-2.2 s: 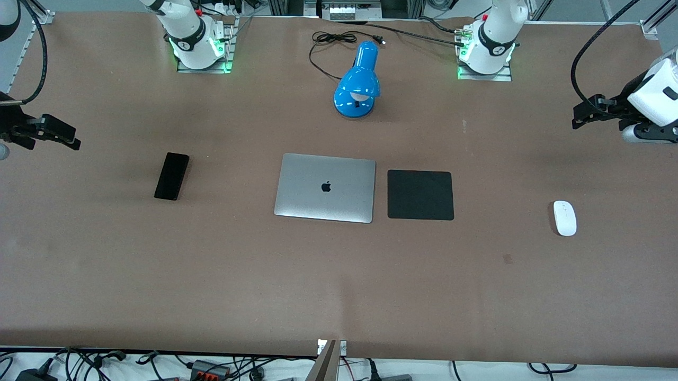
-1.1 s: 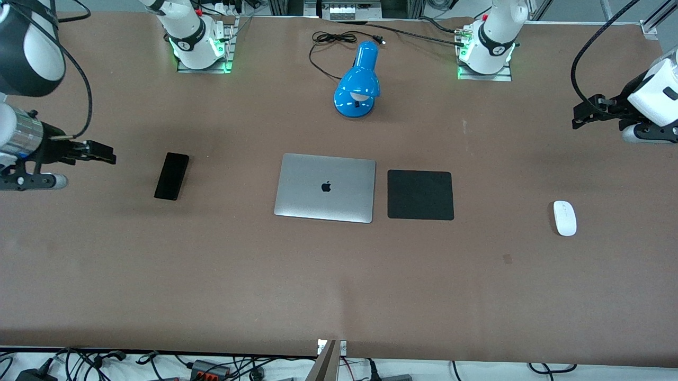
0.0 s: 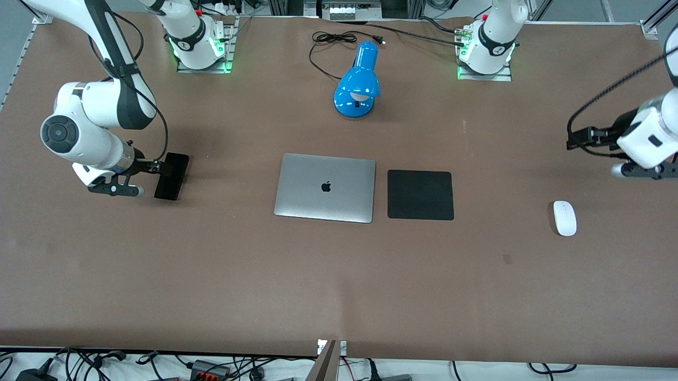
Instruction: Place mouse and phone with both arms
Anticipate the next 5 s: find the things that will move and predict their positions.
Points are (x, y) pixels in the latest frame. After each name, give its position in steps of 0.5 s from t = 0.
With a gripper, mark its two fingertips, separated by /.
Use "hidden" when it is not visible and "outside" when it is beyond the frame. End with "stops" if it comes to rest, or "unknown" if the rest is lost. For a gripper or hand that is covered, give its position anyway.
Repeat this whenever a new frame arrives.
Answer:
black phone: (172, 176) (172, 176) (172, 176) (172, 176) (172, 176) (171, 176) (171, 176) (171, 179) (191, 183) (215, 184) (238, 183)
white computer mouse: (565, 218) (565, 218) (565, 218) (565, 218) (565, 218) (565, 219) (565, 220) (534, 217) (459, 201) (436, 197) (426, 196)
robot's left gripper: (569, 146)/(608, 146) (578, 202)/(613, 200) (563, 228)/(595, 225) (553, 222)/(581, 222) (551, 221)/(576, 220) (553, 221)/(571, 221) (554, 224)/(573, 224) (529, 219)/(548, 219) (453, 207)/(472, 208) (415, 203)/(433, 203) (411, 198)/(428, 196)
robot's right gripper: (139, 170)/(168, 173) (154, 176)/(181, 180) (157, 175)/(183, 180) (158, 174)/(183, 179) (159, 174)/(184, 179) (160, 174)/(184, 179) (162, 174)/(183, 178) (162, 176)/(182, 179) (177, 184)/(200, 185) (224, 184)/(246, 185) (238, 182)/(259, 184)

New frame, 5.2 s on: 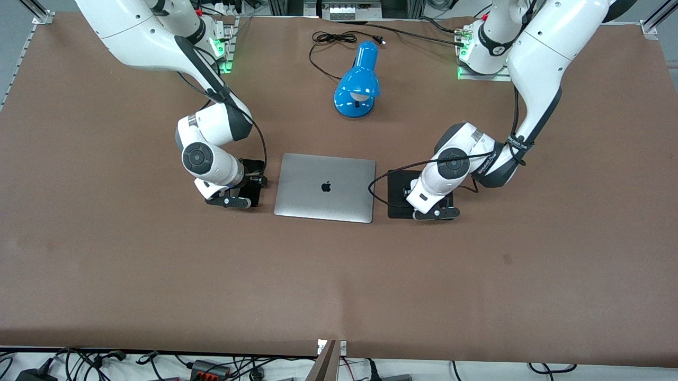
robot's left gripper: (410, 198)/(429, 196) (417, 209)/(447, 206) (476, 207)/(514, 208) (528, 180)/(570, 181) (543, 156)/(585, 161) (566, 131)/(610, 134) (562, 128)/(605, 130) (559, 125)/(602, 128) stops
robot's right gripper: (241, 182)/(261, 184) (235, 187)/(261, 191) (187, 187)/(221, 191) (85, 195)/(125, 195) (18, 187)/(64, 188) (22, 171)/(68, 172) (44, 164)/(86, 165) (33, 145)/(76, 146) (31, 137)/(72, 138) stops

